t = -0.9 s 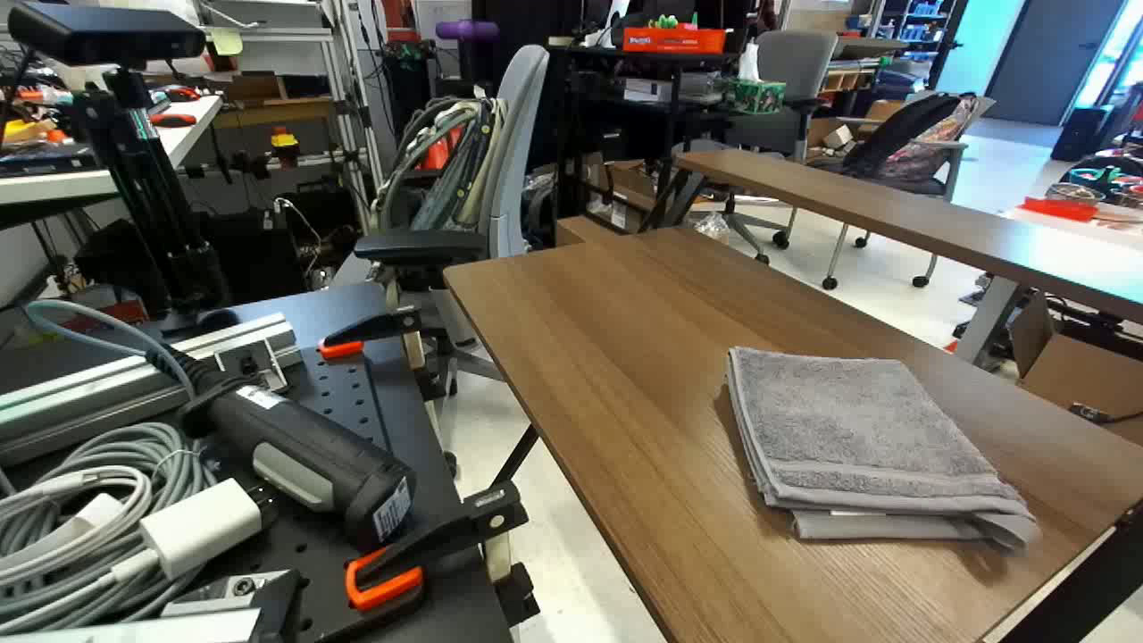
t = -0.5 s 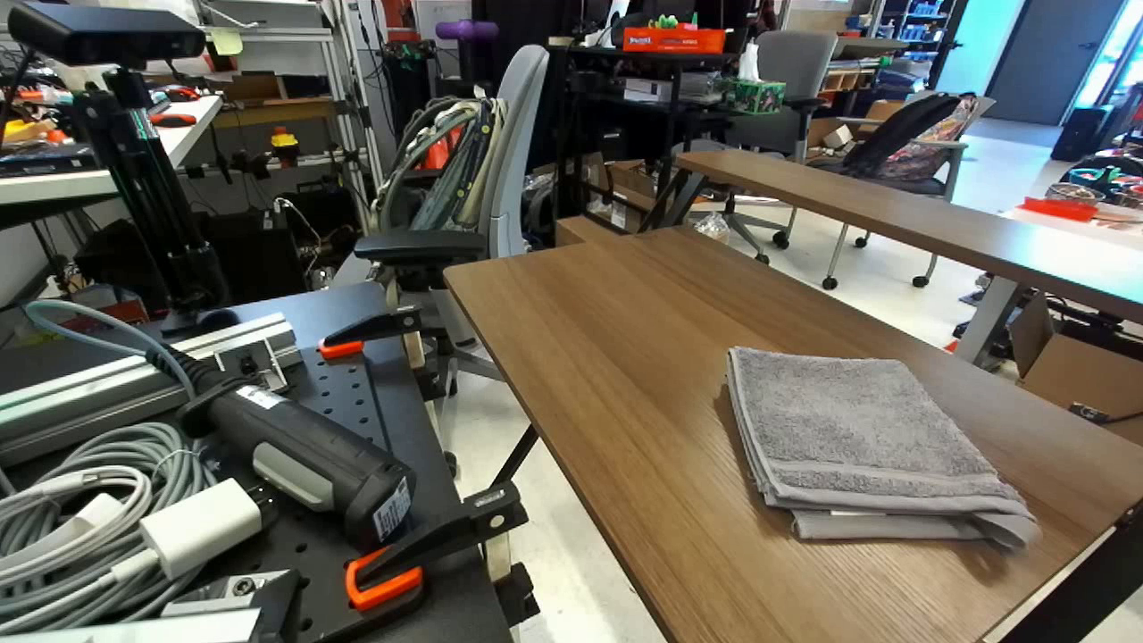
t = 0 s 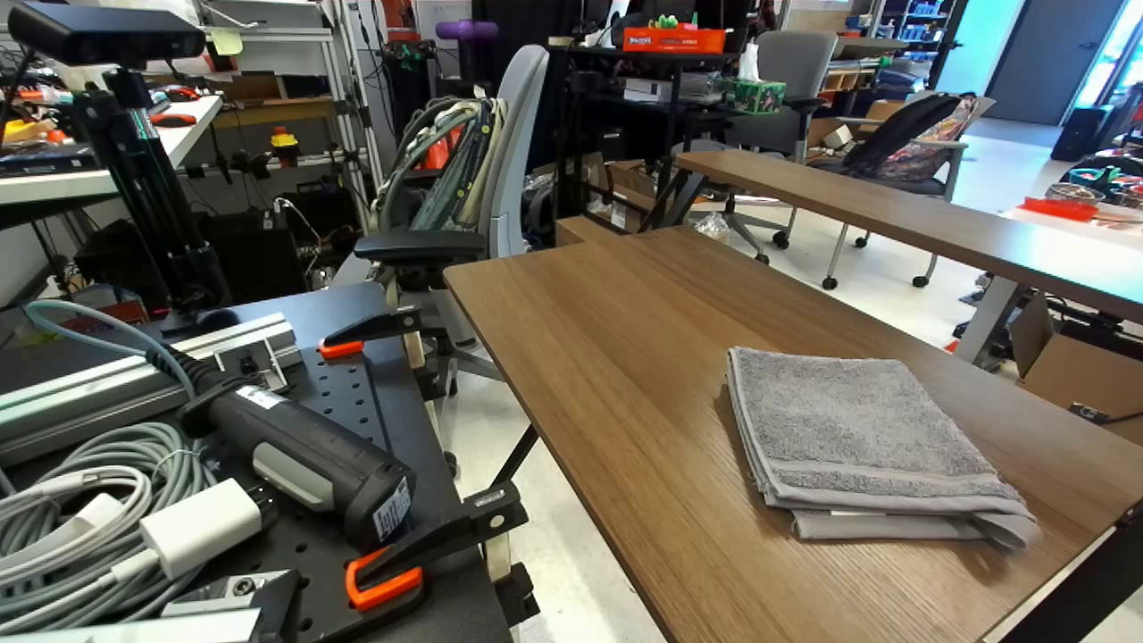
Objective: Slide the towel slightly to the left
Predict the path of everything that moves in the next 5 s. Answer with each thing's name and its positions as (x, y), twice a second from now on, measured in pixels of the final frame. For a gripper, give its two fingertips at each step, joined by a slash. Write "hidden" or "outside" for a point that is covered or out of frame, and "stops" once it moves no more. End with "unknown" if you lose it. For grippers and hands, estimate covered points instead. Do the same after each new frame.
black robot gripper: outside outside outside outside outside outside (834, 61)/(877, 114) (856, 179)/(905, 242) (869, 246)/(917, 313) (882, 312)/(930, 385) (888, 368)/(936, 444)

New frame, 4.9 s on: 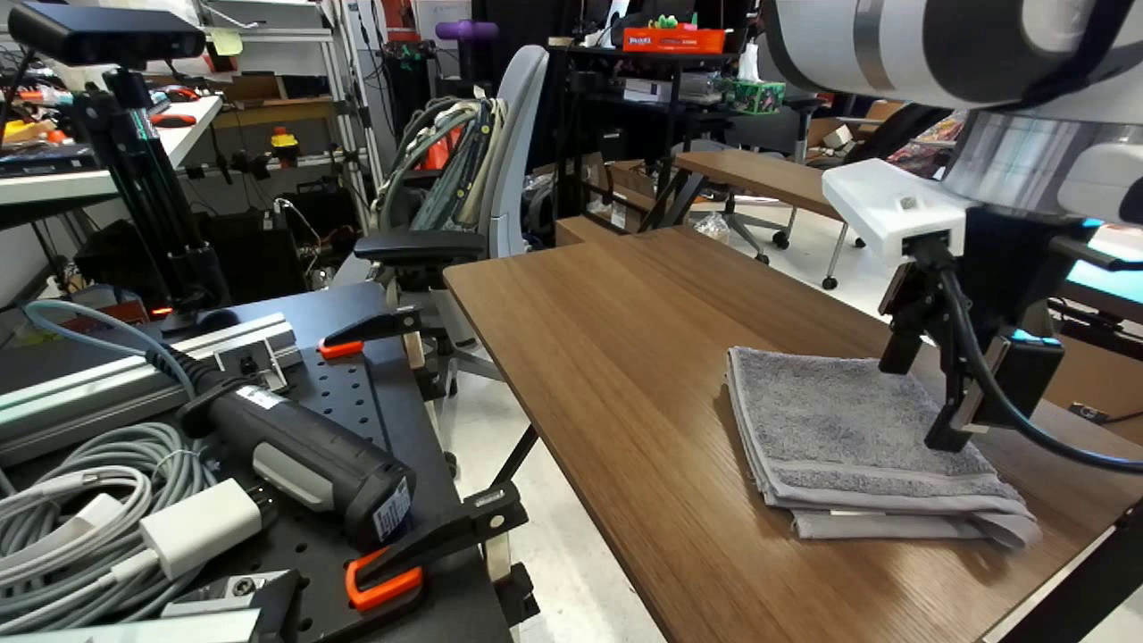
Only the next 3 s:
folded gray towel: (864, 443) (839, 423) (813, 403) (785, 382) (745, 351) (714, 328) (689, 308)
black robot gripper: (893, 370)/(941, 446) (855, 360)/(902, 429) (816, 351)/(863, 411) (777, 338)/(823, 389) (734, 312)/(779, 351) (701, 293)/(745, 325) (676, 278)/(719, 306)

